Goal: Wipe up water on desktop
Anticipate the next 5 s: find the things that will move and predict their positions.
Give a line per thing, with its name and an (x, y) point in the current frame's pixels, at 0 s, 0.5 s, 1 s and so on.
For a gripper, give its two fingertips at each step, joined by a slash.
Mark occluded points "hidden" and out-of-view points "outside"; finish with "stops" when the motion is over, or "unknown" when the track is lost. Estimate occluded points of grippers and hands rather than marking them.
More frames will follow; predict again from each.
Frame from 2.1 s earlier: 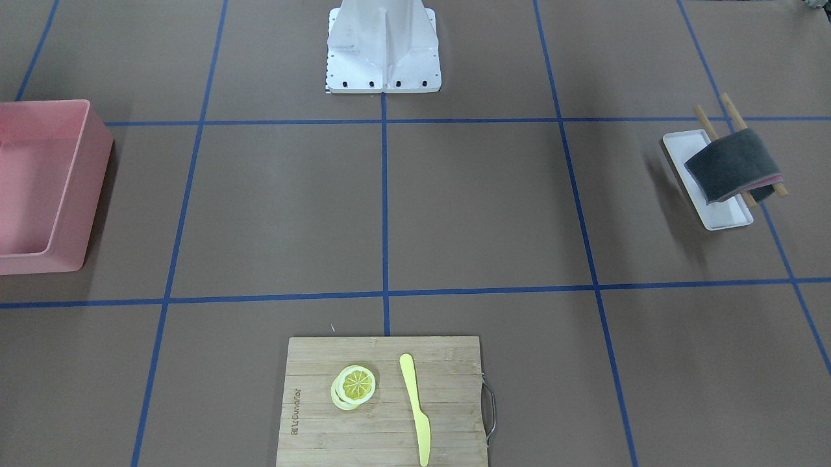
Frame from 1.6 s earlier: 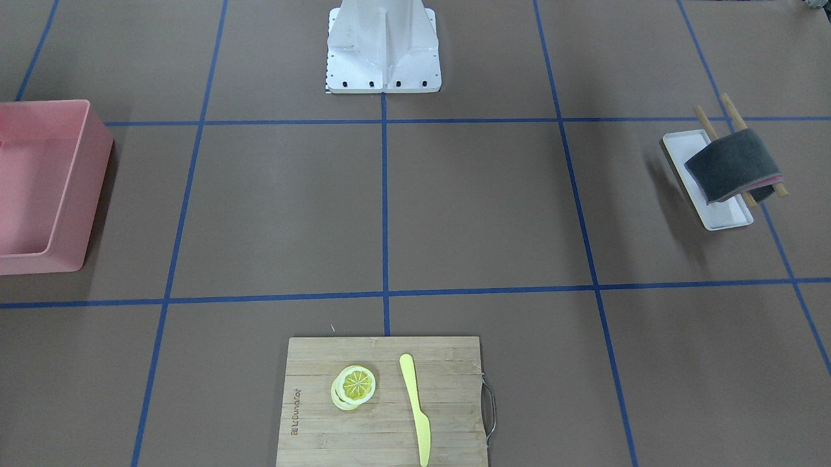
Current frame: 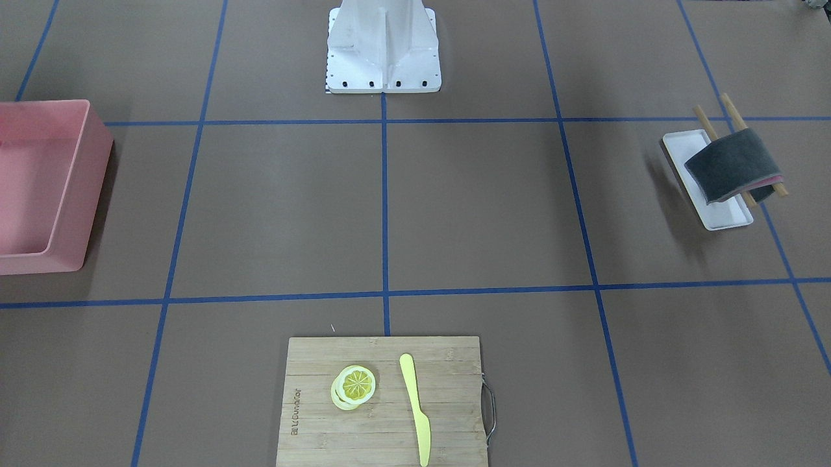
robot's left gripper: outside outside outside/(823, 149) (802, 154)/(763, 154) (783, 155)/(748, 156) (773, 156)/(751, 157) (764, 156)/(756, 157) (765, 155)/(752, 156) (766, 153)/(752, 154) (764, 151)/(756, 151) (761, 141)/(760, 141)

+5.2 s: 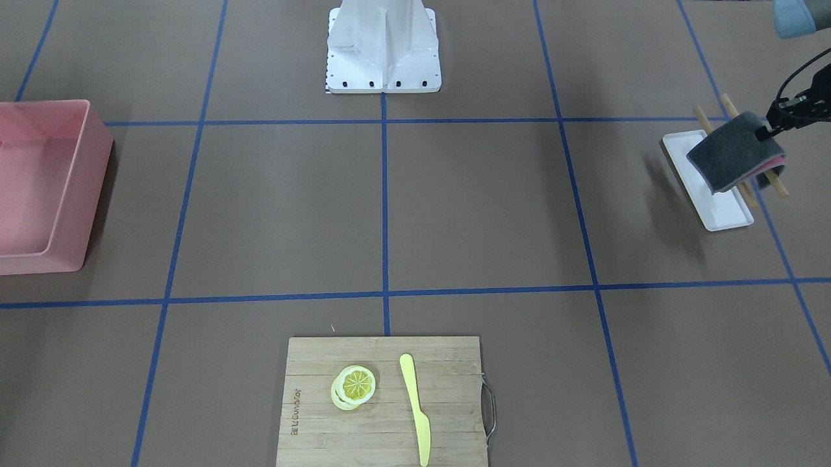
grey and pink cloth: (735, 152) (719, 145) (608, 155) (501, 178) (444, 190) (415, 194) (386, 196) (373, 182) (366, 171) (368, 167) (371, 164)
robot's left gripper: (760, 136)/(759, 136) (743, 123)/(742, 123) (627, 136)/(626, 136) (500, 160)/(499, 161) (432, 181)/(431, 182) (400, 186)/(399, 186) (381, 178)/(380, 178) (367, 163)/(366, 164) (357, 149)/(356, 150) (353, 143)/(352, 143) (353, 141)/(352, 141)
robot's right gripper: outside outside (109, 176)/(47, 202) (248, 149)/(194, 178) (319, 128)/(270, 159) (343, 119)/(296, 151) (363, 114)/(319, 144) (368, 117)/(328, 144) (368, 120)/(333, 144) (367, 123)/(340, 141) (356, 131)/(354, 132)

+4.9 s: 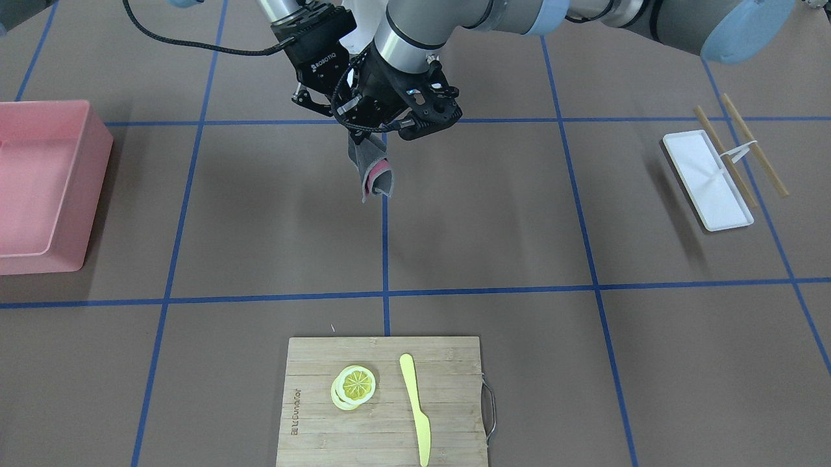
grey and pink cloth: (370, 163) (376, 166) (382, 169) (326, 179) (248, 190) (252, 186) (280, 178) (288, 180) (290, 182) (237, 183) (327, 180)
robot's left gripper: (353, 141)/(352, 142) (363, 137)/(350, 141) (486, 146)/(444, 162) (594, 163)/(556, 178) (714, 181)/(674, 195) outside/(786, 193) outside/(812, 189) outside/(816, 190) outside outside outside
robot's right gripper: (356, 131)/(354, 133) (356, 128)/(354, 129) (373, 142)/(371, 143) (359, 158)/(357, 159) (244, 180)/(241, 180) (175, 169)/(173, 170) (289, 158)/(286, 158) (381, 164)/(378, 165) (290, 167)/(287, 167) (241, 166)/(239, 167) (344, 158)/(342, 158)

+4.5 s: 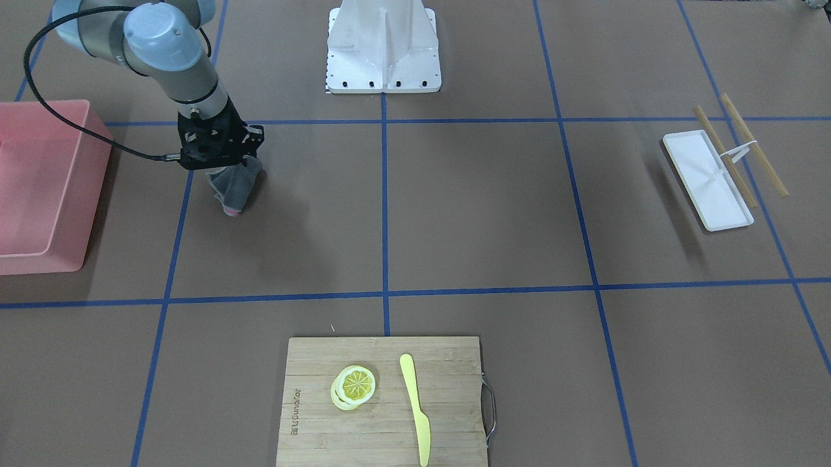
grey and pink cloth: (235, 183) (330, 179) (324, 178) (303, 182) (283, 189) (312, 190) (335, 186) (248, 182) (160, 178) (104, 189) (60, 205)
robot's right gripper: (245, 166)/(242, 166) (347, 158)/(345, 158) (335, 162)/(333, 162) (205, 173)/(203, 173) (209, 179)/(207, 179) (329, 164)/(327, 164) (353, 165)/(351, 165) (244, 171)/(241, 171) (152, 158)/(149, 159) (19, 147)/(16, 148) outside

